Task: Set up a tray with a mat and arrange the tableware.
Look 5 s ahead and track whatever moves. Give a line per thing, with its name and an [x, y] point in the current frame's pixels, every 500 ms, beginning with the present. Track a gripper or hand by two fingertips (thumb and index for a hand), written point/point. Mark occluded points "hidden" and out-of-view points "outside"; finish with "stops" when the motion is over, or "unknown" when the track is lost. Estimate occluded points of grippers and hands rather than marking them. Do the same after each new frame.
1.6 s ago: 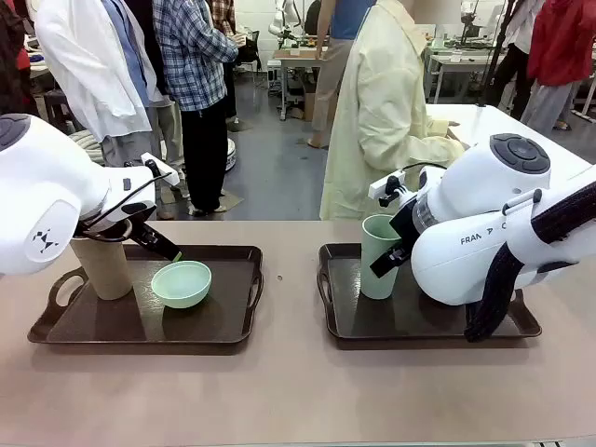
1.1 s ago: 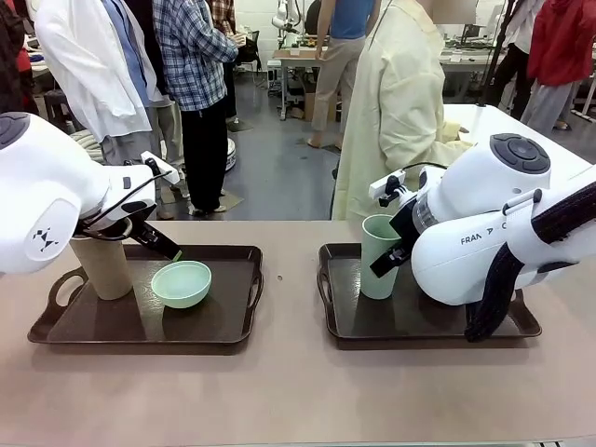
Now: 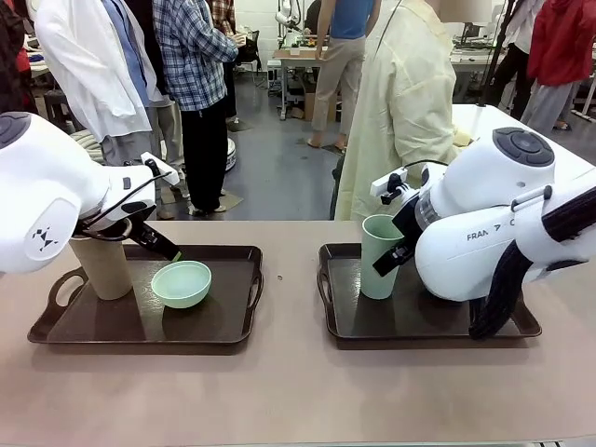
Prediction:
blue cloth mat: hidden hidden [479, 129] [464, 137] [460, 137] [455, 137] [425, 143] [381, 155] [371, 173] [393, 187] [401, 193]
hand on the left: outside outside [501, 135]/[506, 140] [481, 144]/[485, 149] [464, 142]/[472, 148] [447, 141]/[458, 146] [406, 147]/[418, 154] [351, 154]/[362, 163] [336, 164]/[342, 177] [353, 173]/[357, 186] [360, 177]/[364, 190]
hand on the right: outside outside [475, 116]/[481, 123] [462, 125]/[468, 129] [460, 126]/[465, 131] [457, 127]/[462, 133] [432, 133]/[435, 139] [395, 143]/[397, 151] [394, 162]/[394, 170] [421, 175]/[425, 185] [424, 181]/[432, 189]
robot's left gripper: [176, 257]/[145, 238] [138, 245]/[98, 228] [95, 243]/[47, 238] [67, 227]/[36, 248] [21, 194]/[10, 235] [33, 196]/[22, 238] [20, 196]/[9, 239] stops
robot's right gripper: [410, 251]/[379, 272] [459, 240]/[422, 261] [519, 257]/[482, 266] [568, 264]/[550, 247] [583, 283]/[577, 257] [584, 281]/[578, 255] [587, 287]/[581, 259] stops

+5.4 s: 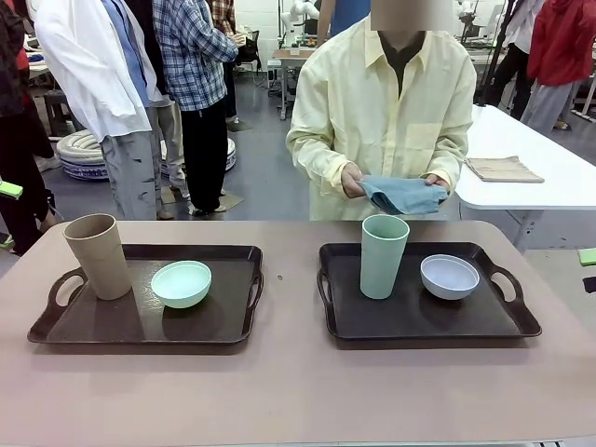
blue cloth mat: [402, 195] [396, 190] [390, 185] [389, 178] [394, 172] [388, 176] [381, 181] [379, 186] [378, 188] [381, 185] [383, 182]
hand on the left: [361, 177]/[365, 190] [355, 173]/[361, 186] [349, 169]/[357, 182] [348, 170]/[355, 183] [352, 185]/[358, 197] [365, 161]/[376, 175] [375, 137]/[378, 154] [372, 145]/[369, 158] [369, 147]/[368, 157] [367, 143]/[366, 150] [349, 150]/[351, 156]
hand on the right: [427, 183]/[434, 190] [422, 178]/[427, 186] [416, 174]/[420, 182] [413, 161]/[418, 169] [409, 142]/[416, 148] [406, 141]/[406, 147] [392, 141]/[391, 149] [376, 144]/[381, 151] [371, 146]/[380, 152] [381, 142]/[390, 147] [396, 144]/[404, 149]
robot's left gripper: [21, 197]/[10, 240] [21, 197]/[10, 240] [32, 186]/[18, 226] [89, 139]/[58, 168] [166, 138]/[121, 151] [211, 155]/[167, 154] [194, 151]/[149, 152] [243, 142]/[220, 130] [298, 185]/[304, 165] [344, 180]/[339, 160] [344, 181]/[338, 162]
robot's right gripper: [587, 287]/[581, 260] [587, 287]/[581, 260] [586, 283]/[576, 257] [580, 257]/[552, 235] [554, 255]/[514, 240] [545, 258]/[503, 242] [546, 255]/[503, 239] [521, 244]/[479, 232] [513, 243]/[471, 231] stops

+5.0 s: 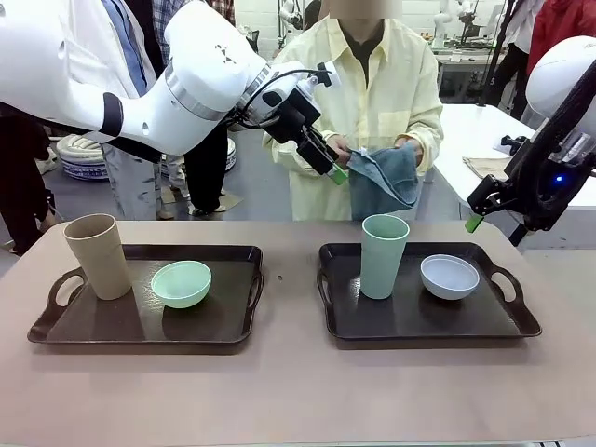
blue cloth mat: [383, 182] [382, 181] [378, 152] [370, 150] [362, 151] [356, 159] [363, 161] [370, 162] [379, 161] [382, 166] [379, 167]
hand on the left: [349, 150]/[351, 156] [319, 142]/[319, 149] [298, 122]/[302, 129] [321, 93]/[322, 103] [345, 72]/[343, 84] [375, 84]/[369, 92] [381, 90]/[375, 98] [379, 94]/[374, 104] [385, 97]/[381, 109] [377, 105]/[375, 113] [342, 99]/[345, 109]
hand on the right: [396, 144]/[404, 149] [439, 140]/[448, 140] [462, 120]/[454, 129] [439, 149]/[431, 159] [416, 162]/[408, 173] [397, 112]/[392, 119] [390, 96]/[382, 103] [399, 96]/[394, 102] [402, 96]/[398, 104] [398, 100]/[395, 107] [430, 98]/[425, 104]
robot's left gripper: [344, 181]/[338, 162] [338, 198]/[335, 176] [332, 243]/[329, 213] [347, 266]/[346, 239] [352, 264]/[349, 240] [364, 273]/[363, 249] [371, 278]/[371, 253] [382, 277]/[381, 251] [389, 276]/[388, 250] [394, 268]/[394, 263] [393, 272]/[392, 257]
robot's right gripper: [513, 244]/[470, 231] [513, 253]/[471, 240] [507, 272]/[463, 266] [504, 275]/[460, 272] [498, 279]/[455, 274] [493, 282]/[451, 275] [495, 284]/[453, 277] [498, 285]/[456, 278] [496, 286]/[454, 278] [474, 288]/[466, 287] [475, 290]/[464, 288]

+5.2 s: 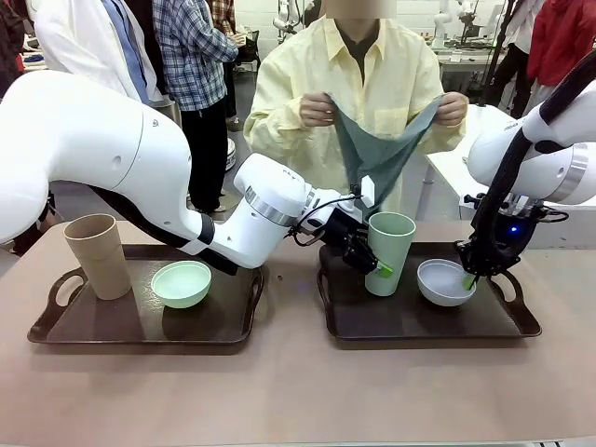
tall mint green cup: [388, 253] [389, 241] [392, 183] [397, 147] [399, 141] stops
pale lavender bowl: [447, 282] [451, 272] [470, 223] [483, 189] [485, 183] stops
blue cloth mat: [378, 168] [378, 144] [376, 133] [385, 143] [394, 160] [405, 192] [416, 229] [424, 269] [428, 295] [430, 311] [428, 310]
hand on the left: [329, 97]/[333, 107] [303, 77]/[308, 84] [298, 61]/[304, 69] [304, 73]/[308, 81] [313, 95]/[317, 103] [321, 143]/[327, 152] [331, 198]/[339, 211] [340, 258]/[342, 275] [337, 269]/[332, 284] [332, 248]/[320, 257] [322, 232]/[317, 243]
hand on the right: [442, 97]/[438, 102] [461, 72]/[457, 80] [463, 54]/[458, 63] [483, 60]/[476, 69] [501, 80]/[492, 91] [516, 136]/[507, 149] [537, 199]/[528, 214] [562, 265]/[562, 279] [534, 276]/[544, 289] [479, 245]/[497, 257] [471, 228]/[478, 239]
robot's left gripper: [395, 267]/[394, 263] [391, 269]/[389, 247] [395, 206]/[391, 182] [404, 163]/[393, 142] stops
robot's right gripper: [471, 290]/[468, 289] [472, 284]/[470, 284] [496, 230]/[494, 229] [512, 193]/[510, 192] stops

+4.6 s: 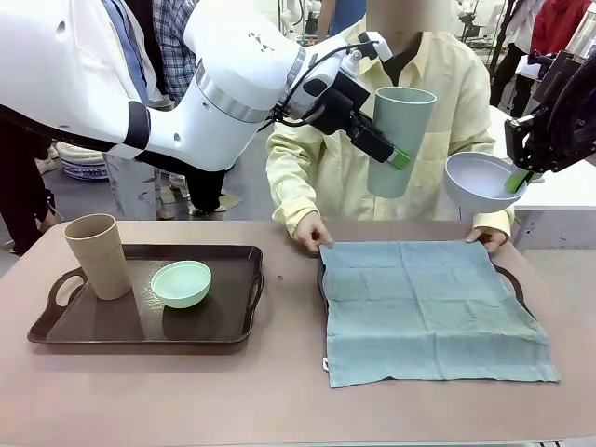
tall mint green cup: [399, 142] [399, 142] [398, 145] [394, 153] [381, 193] [372, 231] [371, 234] [374, 242] [382, 255] [383, 258] [385, 261]
pale lavender bowl: [485, 183] [485, 183] [484, 185] [478, 194] [462, 224] [453, 246] [452, 252] [448, 267] [445, 276] [442, 275] [439, 273]
hand on the left: [331, 244]/[318, 251] [320, 229]/[317, 241] outside outside outside outside outside outside outside outside [462, 169]/[467, 175]
hand on the right: [468, 239]/[488, 250] [472, 225]/[476, 237] outside outside outside outside outside [396, 212]/[395, 219] [391, 193]/[393, 200] [423, 162]/[421, 170] [454, 131]/[449, 141]
robot's left gripper: [406, 163]/[393, 144] [406, 163]/[393, 144] [406, 163]/[393, 144] [402, 173]/[390, 156] [392, 217]/[385, 198] [375, 254]/[375, 234] [375, 255]/[374, 234] [377, 262]/[377, 240] [385, 277]/[387, 253] stops
robot's right gripper: [514, 191]/[512, 191] [514, 191]/[512, 191] [514, 191]/[512, 191] [505, 203]/[503, 202] [484, 237]/[482, 236] [478, 256]/[477, 255] [478, 257]/[476, 256] [473, 276]/[471, 276] [469, 282]/[467, 282] [464, 278]/[462, 277] [481, 280]/[447, 273]

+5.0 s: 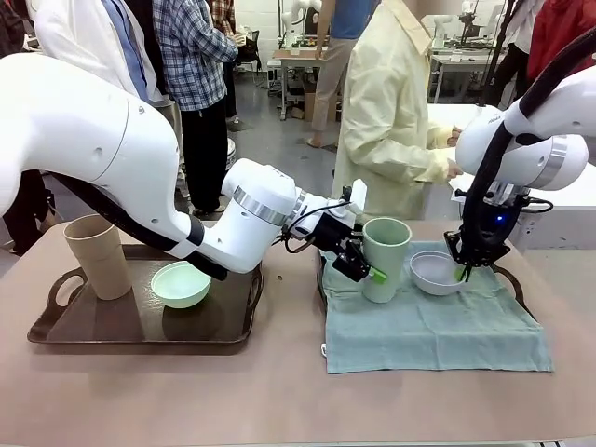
beige cloth mat: hidden hidden [503, 170] [503, 170] [501, 169] [490, 161] [477, 153] [465, 148] [443, 151] [394, 157] [327, 159]
hand on the left: [462, 169]/[467, 175] outside outside outside [523, 169]/[529, 176] [508, 159]/[511, 167] [489, 146]/[489, 156] [465, 140]/[465, 150] [426, 144]/[431, 154] [368, 146]/[373, 159] [301, 142]/[300, 152]
hand on the right: [454, 131]/[449, 141] outside outside outside outside outside outside [460, 129]/[464, 135] [444, 136]/[449, 142] [404, 141]/[410, 146] [348, 144]/[354, 152]
robot's left gripper: [386, 280]/[388, 253] [376, 282]/[378, 255] [346, 283]/[342, 262] [303, 252]/[283, 236] [313, 205]/[277, 189] [316, 205]/[279, 189] [315, 205]/[279, 189] [313, 198]/[276, 183] [249, 178]/[208, 175] [191, 161]/[150, 169] [137, 155]/[106, 177]
robot's right gripper: [481, 280]/[447, 273] [483, 271]/[456, 267] [512, 258]/[474, 253] [530, 243]/[488, 239] [540, 237]/[495, 233] [541, 235]/[496, 232] [541, 235]/[496, 232] [544, 231]/[499, 227] [586, 242]/[537, 232] outside/[562, 214] outside/[575, 206]

